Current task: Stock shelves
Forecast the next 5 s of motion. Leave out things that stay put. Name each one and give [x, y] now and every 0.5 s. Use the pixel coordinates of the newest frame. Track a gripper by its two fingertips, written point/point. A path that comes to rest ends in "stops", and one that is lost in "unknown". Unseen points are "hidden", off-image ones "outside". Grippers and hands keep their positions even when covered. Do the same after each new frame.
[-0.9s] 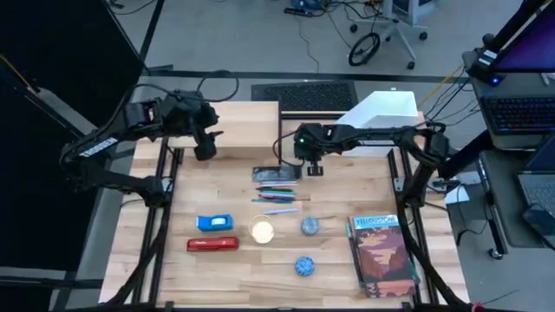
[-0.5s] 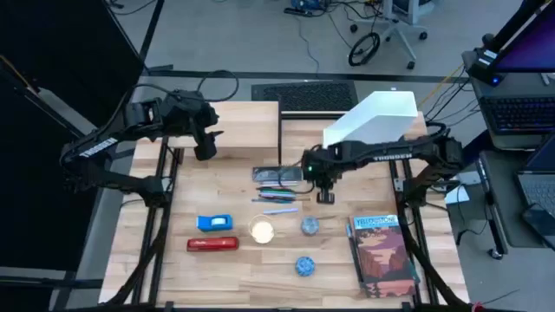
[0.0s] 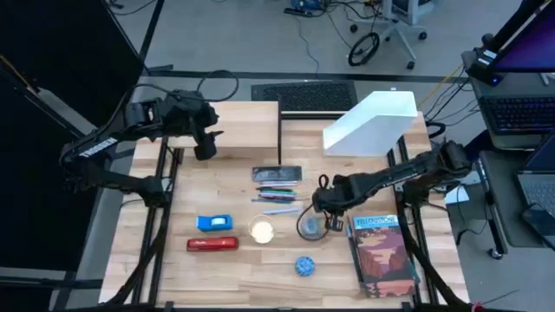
left gripper: [223, 133]/[223, 131] [224, 133]/[224, 131] [223, 130]/[223, 128] [223, 127]/[223, 125] [224, 127]/[224, 125] [228, 136]/[228, 133] [236, 141]/[236, 139] [238, 150]/[238, 148] [223, 158]/[223, 156] [221, 164]/[221, 162] [218, 169]/[218, 167]
right gripper: [331, 211]/[329, 193] [330, 215]/[329, 197] [336, 198]/[335, 185] [342, 180]/[342, 173] [346, 167]/[346, 165] [344, 176]/[344, 174] stops

